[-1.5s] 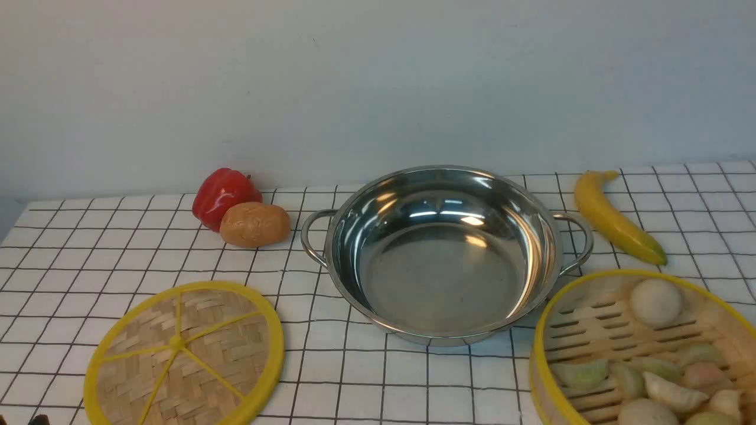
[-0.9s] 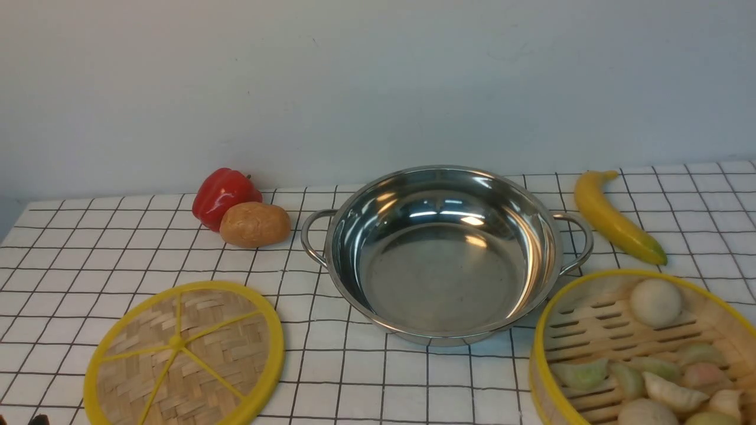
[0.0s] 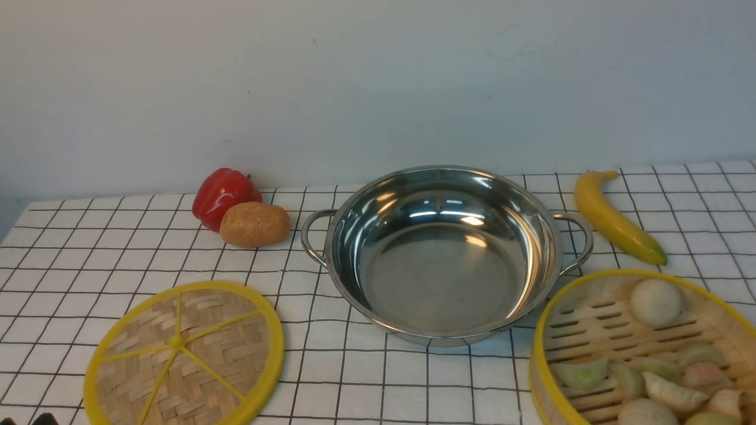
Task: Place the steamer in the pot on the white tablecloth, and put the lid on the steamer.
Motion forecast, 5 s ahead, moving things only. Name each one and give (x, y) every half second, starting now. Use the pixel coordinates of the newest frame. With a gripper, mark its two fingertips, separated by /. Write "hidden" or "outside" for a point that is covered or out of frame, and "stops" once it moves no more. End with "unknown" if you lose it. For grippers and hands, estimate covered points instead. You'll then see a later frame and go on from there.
bamboo steamer with dumplings: (653, 371) (653, 371) (653, 371) (653, 371) (653, 371) (653, 371) (653, 371) (663, 382) (673, 393) (677, 392) (649, 357)
robot's left gripper: outside outside/(78, 421) outside outside outside/(5, 284) (94, 413)/(124, 415) (100, 410)/(129, 412) stops
robot's right gripper: outside outside outside outside outside outside outside (754, 384)/outside outside outside outside

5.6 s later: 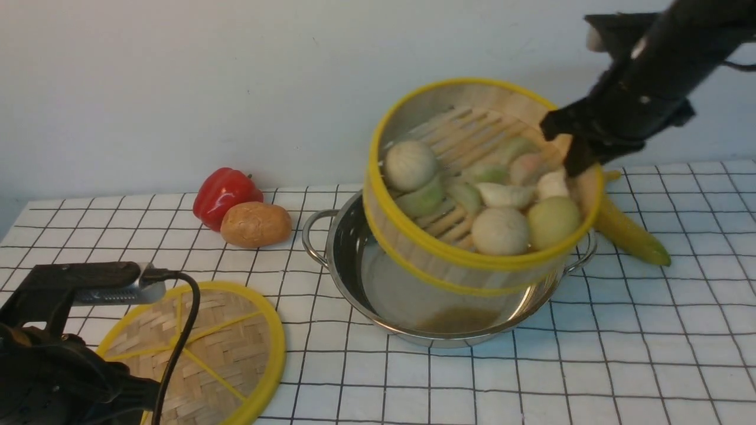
bamboo steamer with dumplings: (483, 187) (451, 218) (448, 249) stops
yellow-rimmed woven lid: (184, 357) (184, 357) (184, 357) (184, 357) (184, 357) (184, 357) (184, 357) (184, 357) (182, 353) (155, 294) (404, 210)
robot's left gripper: (109, 411)/(139, 411) (110, 410)/(139, 410) (110, 409)/(139, 409) (110, 409)/(139, 409) (114, 368)/(143, 369) (140, 350)/(166, 350) (160, 334)/(183, 333) (163, 334)/(187, 332) (171, 341)/(192, 339) (148, 276)/(162, 276) (388, 178)/(400, 183)
robot's right gripper: (575, 168)/(581, 168) (529, 208)/(534, 208) (524, 228)/(529, 228) (510, 228)/(528, 227) (506, 203)/(538, 201) (556, 36)/(599, 34) outside outside outside outside outside

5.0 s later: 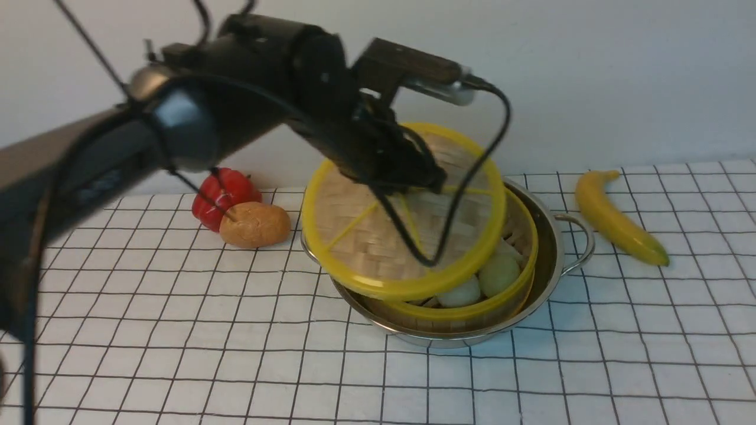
yellow-rimmed woven lid: (404, 210) (419, 219) (434, 227) (443, 235) stops
robot's left gripper: (388, 178)/(400, 183) (437, 203)/(448, 210) (442, 198)/(453, 204) (440, 206)/(450, 213) (440, 208)/(450, 215) (443, 200)/(454, 206) (444, 205)/(454, 211) (439, 203)/(457, 214) (402, 105)/(446, 132) (326, 95)/(326, 95) (225, 271)/(225, 271)

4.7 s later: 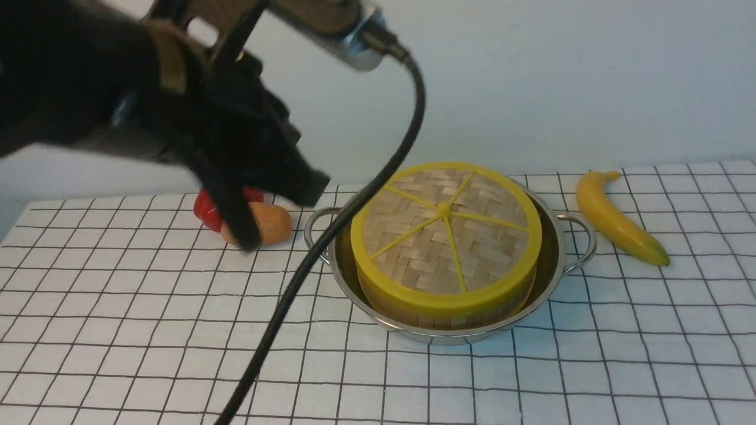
robot's left gripper: (283, 138)/(283, 138) (203, 295)/(203, 295) (188, 288)/(190, 289) (42, 307)/(47, 309) (0, 408)/(8, 407) outside/(10, 408) outside/(12, 407) outside/(14, 407) stops

